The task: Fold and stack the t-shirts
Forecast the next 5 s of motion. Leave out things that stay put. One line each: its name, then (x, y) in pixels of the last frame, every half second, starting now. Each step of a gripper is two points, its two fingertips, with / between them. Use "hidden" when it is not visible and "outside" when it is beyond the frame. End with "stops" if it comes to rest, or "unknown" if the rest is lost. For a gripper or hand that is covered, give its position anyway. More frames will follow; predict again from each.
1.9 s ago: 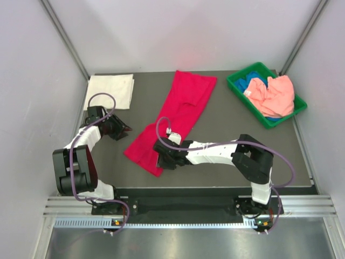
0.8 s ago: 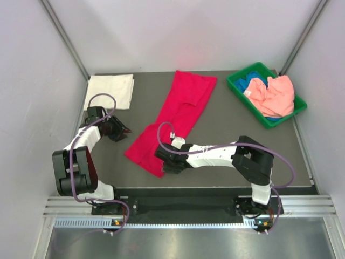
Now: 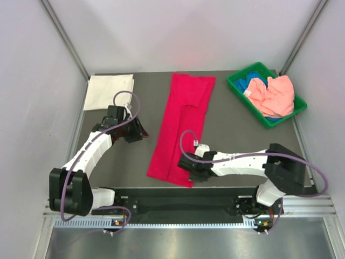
red t-shirt: (182, 130) (188, 135) stops
robot's left gripper: (142, 138)/(147, 136) (151, 163)/(157, 160) (158, 174)/(164, 172) (161, 178)/(161, 178) (159, 180)/(160, 180) (159, 175)/(163, 173) (155, 172)/(159, 170) (155, 172)/(159, 170) (155, 174)/(161, 171) (156, 179)/(161, 176) (160, 181)/(164, 178)
robot's right gripper: (194, 178)/(194, 178) (209, 183)/(210, 183) (203, 176)/(208, 177) (209, 184)/(209, 184) (209, 185)/(210, 185) (191, 171)/(194, 171) (177, 183)/(181, 183) (179, 183)/(180, 183) (179, 182)/(179, 182) (185, 184)/(185, 184) (184, 183)/(184, 183)

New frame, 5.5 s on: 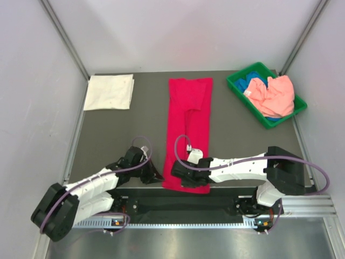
robot's left gripper: (164, 179)/(164, 179) (163, 182)/(163, 182) (163, 182)/(163, 182) (162, 181)/(162, 181) (162, 182)/(162, 182) (162, 182)/(162, 182) (162, 183)/(162, 183) (158, 183)/(161, 181) (162, 177)/(165, 176) (161, 183)/(166, 181) (162, 186)/(167, 185)
robot's right gripper: (184, 183)/(184, 183) (185, 183)/(185, 183) (187, 174)/(190, 174) (186, 122)/(191, 122) (185, 120)/(188, 119) (184, 117)/(186, 117) (186, 116)/(186, 116) (186, 115)/(190, 115) (206, 147)/(210, 147) (206, 188)/(212, 188) (203, 189)/(209, 190)

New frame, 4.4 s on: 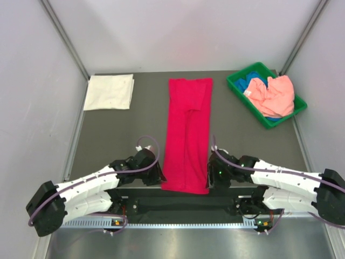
red t-shirt: (188, 135) (188, 135) (188, 135) (188, 135) (188, 135) (188, 137) (189, 136) (189, 128) (189, 118) (189, 114) (189, 113)
robot's left gripper: (161, 182)/(166, 181) (161, 186)/(166, 185) (161, 187)/(166, 186) (159, 187)/(164, 185) (162, 189)/(162, 189) (168, 191)/(168, 191) (167, 190)/(167, 190) (168, 166)/(168, 166) (171, 128)/(171, 128) (169, 117)/(169, 117) (170, 114)/(170, 114)
robot's right gripper: (207, 187)/(213, 187) (203, 188)/(209, 190) (206, 191)/(206, 191) (206, 191)/(206, 191) (206, 190)/(206, 190) (208, 190)/(208, 190) (210, 190)/(210, 190) (211, 165)/(211, 165) (210, 129)/(210, 129) (205, 116)/(205, 116) (207, 114)/(207, 114)

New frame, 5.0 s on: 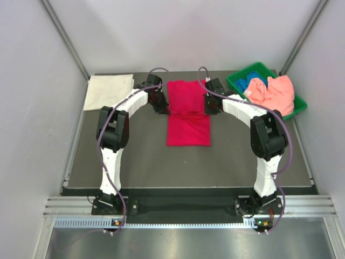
red t-shirt: (189, 113) (189, 113) (189, 113) (189, 113) (188, 114) (187, 120) (186, 124) stops
robot's left gripper: (170, 114)/(170, 114) (165, 106)/(170, 103) (163, 133)/(168, 130) (167, 139)/(173, 136) (171, 141)/(171, 141) (168, 151)/(168, 151) (161, 150)/(165, 149) (174, 130)/(177, 128) (170, 121)/(173, 120) (167, 121)/(172, 119) (166, 118)/(170, 117)
robot's right gripper: (207, 114)/(207, 114) (205, 104)/(210, 105) (206, 134)/(212, 133) (204, 142)/(208, 142) (206, 144)/(206, 144) (209, 151)/(209, 151) (212, 151)/(216, 152) (211, 134)/(214, 134) (203, 124)/(208, 124) (203, 122)/(205, 122) (203, 122)/(205, 122)

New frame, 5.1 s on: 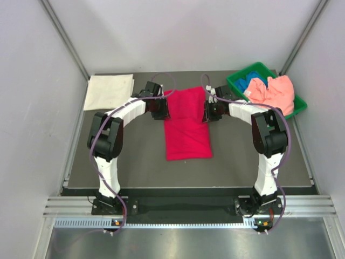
robot's left gripper: (166, 119)/(170, 118) (164, 124)/(169, 123) (166, 124)/(166, 124) (162, 125)/(165, 124) (164, 131)/(171, 130) (169, 154)/(175, 153) (172, 152)/(179, 151) (169, 159)/(176, 158) (161, 160)/(170, 156) (162, 162)/(170, 156) (165, 159)/(171, 156)
robot's right gripper: (203, 121)/(205, 121) (203, 120)/(204, 120) (203, 120)/(203, 120) (202, 117)/(204, 117) (207, 127)/(208, 127) (209, 147)/(210, 147) (207, 146)/(208, 146) (207, 155)/(208, 155) (213, 155)/(218, 157) (212, 154)/(216, 158) (208, 153)/(212, 157)

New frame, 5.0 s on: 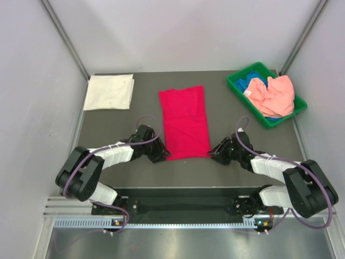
red t-shirt: (185, 123) (185, 124) (183, 134) (182, 133) (181, 124) (181, 118) (180, 116) stops
robot's left gripper: (166, 159)/(171, 155) (168, 157)/(168, 157) (164, 169)/(164, 169) (165, 164)/(165, 164) (163, 130)/(163, 130) (164, 106)/(164, 106) (160, 103)/(160, 103) (162, 103)/(163, 103) (157, 103)/(161, 100) (167, 106)/(170, 104) (167, 98)/(169, 96)
robot's right gripper: (208, 153)/(211, 157) (212, 156)/(212, 156) (212, 166)/(212, 166) (211, 159)/(211, 159) (208, 127)/(208, 127) (204, 103)/(204, 103) (198, 98)/(198, 98) (198, 95)/(199, 95) (199, 101)/(204, 102) (200, 122)/(205, 122) (202, 129)/(203, 129)

